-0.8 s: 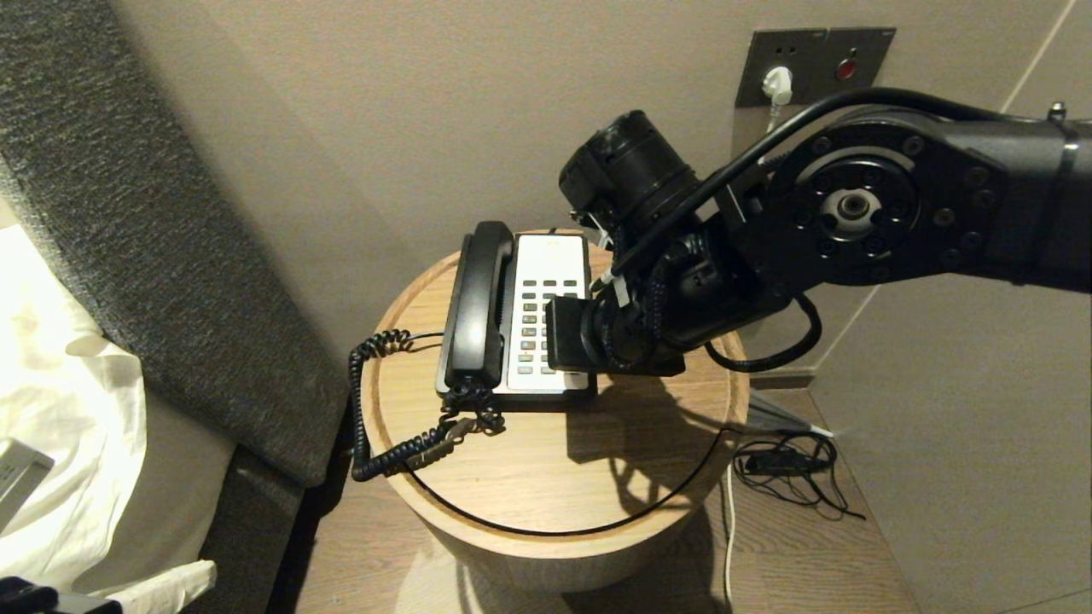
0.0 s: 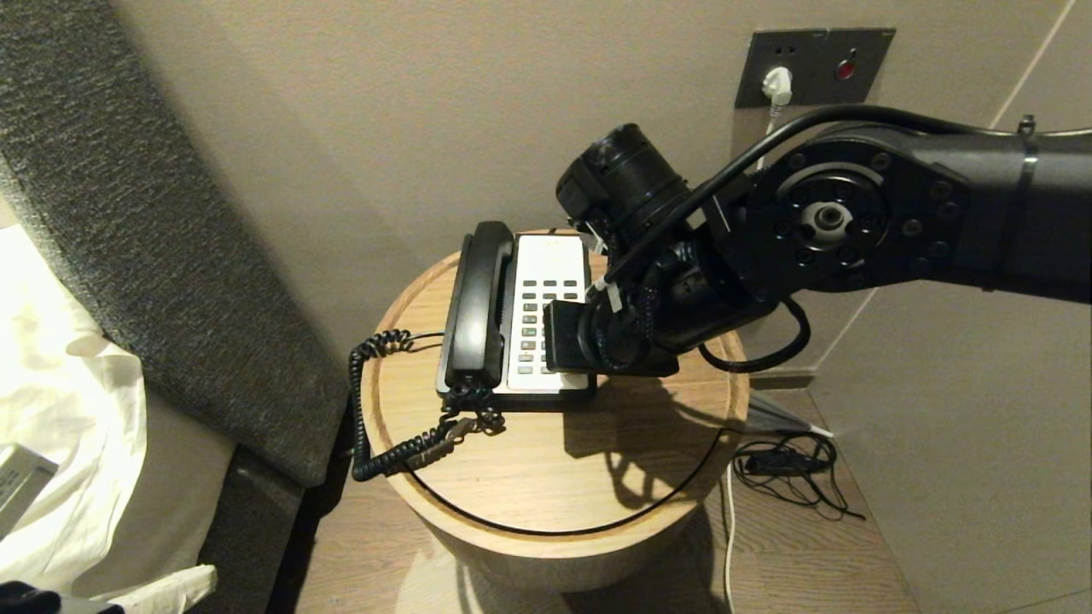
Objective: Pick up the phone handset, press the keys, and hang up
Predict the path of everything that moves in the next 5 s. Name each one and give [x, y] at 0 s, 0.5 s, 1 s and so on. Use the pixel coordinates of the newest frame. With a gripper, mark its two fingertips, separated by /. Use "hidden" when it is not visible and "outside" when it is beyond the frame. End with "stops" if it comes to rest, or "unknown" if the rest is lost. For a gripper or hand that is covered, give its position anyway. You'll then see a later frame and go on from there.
robot's left gripper: [201, 572]/[205, 572] [202, 571]/[207, 571] [159, 547]/[164, 546] [12, 562]/[18, 560] outside outside outside outside outside outside outside
robot's right gripper: [571, 365]/[573, 365] [583, 350]/[585, 350] [695, 308]/[698, 308] outside outside outside outside outside outside stops

